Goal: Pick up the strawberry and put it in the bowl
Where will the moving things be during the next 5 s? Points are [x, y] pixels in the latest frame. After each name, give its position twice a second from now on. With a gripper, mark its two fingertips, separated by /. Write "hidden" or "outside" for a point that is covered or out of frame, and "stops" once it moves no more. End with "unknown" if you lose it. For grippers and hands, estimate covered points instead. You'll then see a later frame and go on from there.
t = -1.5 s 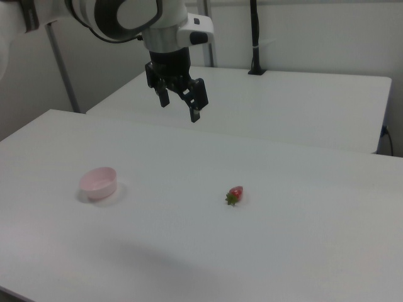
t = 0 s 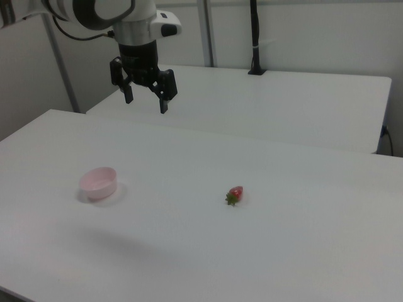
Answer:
red strawberry: [235, 195] [235, 195] [235, 195] [235, 195] [235, 195] [235, 197] [236, 202] [237, 205] [237, 205] [236, 205] [230, 197]
gripper: [164, 111]/[132, 102] [154, 109]/[123, 104] [197, 140]/[169, 138] [245, 175]/[217, 175] [248, 195]/[228, 196] [249, 194]/[236, 195] [243, 195]/[236, 195] [244, 193]/[224, 194] [243, 197]/[213, 203] [249, 200]/[225, 207] [244, 205]/[231, 209]

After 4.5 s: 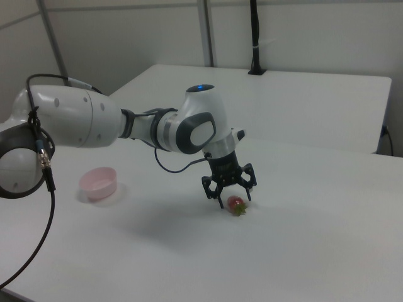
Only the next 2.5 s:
red strawberry: [237, 205] [231, 197] [225, 189] [187, 185] [137, 183] [100, 181]
gripper: [249, 200]/[224, 207] [244, 205]/[231, 209] [242, 197]/[229, 201] [181, 162]/[169, 165] [112, 165]/[100, 167] [114, 172]/[91, 175]

